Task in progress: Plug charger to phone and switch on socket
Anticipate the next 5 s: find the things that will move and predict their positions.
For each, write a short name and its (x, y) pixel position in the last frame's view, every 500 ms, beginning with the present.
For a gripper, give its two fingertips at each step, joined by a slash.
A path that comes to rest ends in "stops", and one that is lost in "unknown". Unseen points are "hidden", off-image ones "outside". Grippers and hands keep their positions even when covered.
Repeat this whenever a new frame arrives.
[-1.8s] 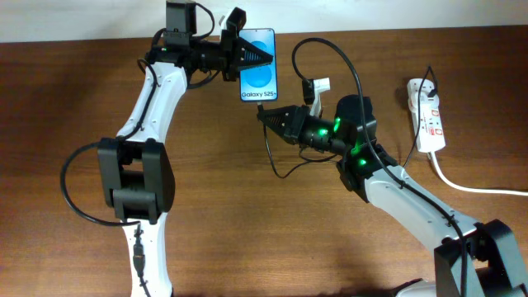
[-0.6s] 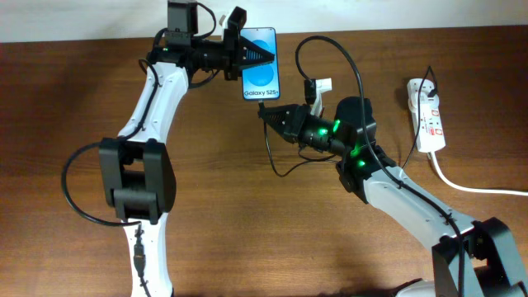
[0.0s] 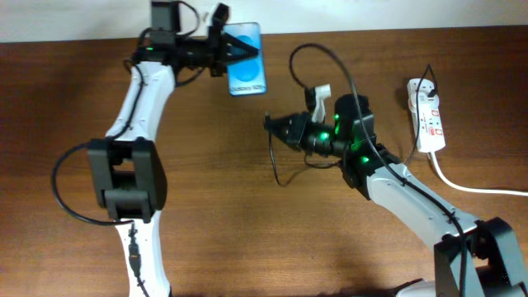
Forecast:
blue-screen Galaxy phone: (246, 59) (229, 55) (214, 53) (190, 49) (191, 49) (210, 52) (219, 51) stops
black charger cable: (343, 166) (351, 172) (351, 172) (351, 172) (347, 168) (347, 170) (350, 177) (350, 179) (354, 177) (361, 177) (361, 177)
robot's left gripper: (257, 53)/(257, 52) (241, 48)/(241, 48) (241, 48)/(241, 48) (202, 41)/(202, 41) (202, 42)/(202, 41) (224, 46)/(224, 45) (232, 42)/(232, 42) (227, 41)/(227, 41) stops
robot's right gripper: (268, 126)/(268, 127) (277, 148)/(297, 154) (254, 146)/(266, 150) (253, 154)/(262, 159) (254, 155)/(254, 155) (257, 139)/(257, 138) (262, 177)/(270, 179) (261, 167)/(266, 167) (275, 152)/(275, 152) (276, 138)/(291, 141) (266, 153)/(269, 157)

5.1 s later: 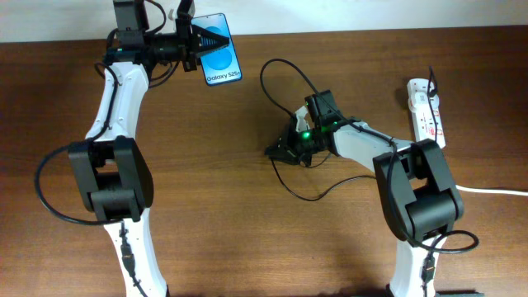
blue-screen Galaxy phone: (217, 50) (221, 51) (225, 52) (229, 53) (229, 52) (229, 51) (232, 52) (232, 53) (235, 53) stops
black charger cable: (361, 177) (351, 172) (342, 167) (334, 162) stops
robot's left gripper: (228, 42)/(228, 42) (228, 43)/(228, 42) (240, 47)/(240, 46) (240, 46)/(240, 45) (240, 45)/(240, 45) (240, 44)/(240, 44) (243, 45)/(243, 45) (245, 47)/(245, 46) (248, 47)/(248, 46) (252, 48)/(252, 47) (245, 45)/(245, 45)
robot's right gripper: (266, 153)/(269, 156) (258, 141)/(259, 141) (236, 121)/(236, 121) (231, 108)/(231, 108) (227, 112)/(227, 112) (233, 112)/(234, 112) (233, 110)/(234, 110) (234, 109)/(234, 109) (239, 107)/(239, 107) (239, 106)/(239, 106) (256, 91)/(261, 96)

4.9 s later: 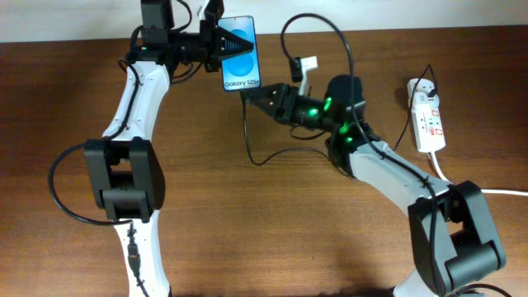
blue-screen Galaxy phone: (240, 54) (231, 57) (213, 113) (214, 120) (216, 127) stops
robot's left gripper: (251, 47)/(251, 46) (243, 50)/(243, 50) (222, 111)/(223, 111) (223, 124)/(224, 124) (218, 128)/(229, 124) (204, 129)/(216, 127) (187, 117)/(201, 115) (158, 68)/(198, 63) stops
robot's right gripper: (248, 93)/(253, 98) (281, 123)/(294, 134) (312, 123)/(340, 123) (316, 122)/(345, 122) (315, 122)/(345, 122) (315, 122)/(346, 122) (314, 118)/(346, 118) (360, 99)/(397, 101) (427, 106)/(468, 122) (441, 102)/(475, 124) (450, 107)/(480, 130)

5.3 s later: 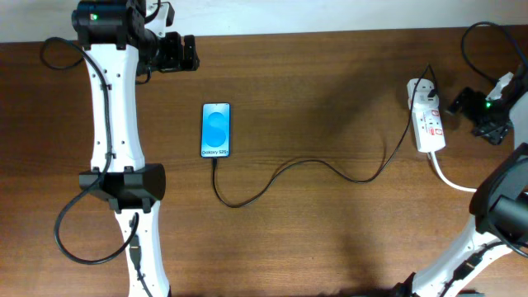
robot's right gripper: (446, 109)/(475, 130) (438, 114)/(466, 136) (436, 109)/(465, 130) (432, 115)/(461, 136) (434, 111)/(462, 134) (436, 113)/(463, 136) (434, 112)/(462, 134) (430, 115)/(459, 138) (454, 93)/(497, 113) (387, 127)/(438, 127) (382, 128)/(433, 126)

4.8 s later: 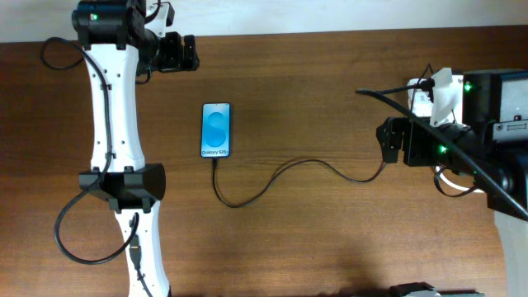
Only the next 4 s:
robot's left gripper: (158, 68)/(198, 63) (158, 68)/(198, 63) (158, 68)/(198, 63) (158, 68)/(198, 63) (155, 66)/(196, 61) (128, 80)/(176, 83) (135, 168)/(182, 172) (140, 186)/(185, 190) (140, 186)/(185, 190)
robot's right gripper: (378, 133)/(428, 131) (388, 97)/(445, 85) (369, 174)/(418, 164) (359, 185)/(402, 173) stops

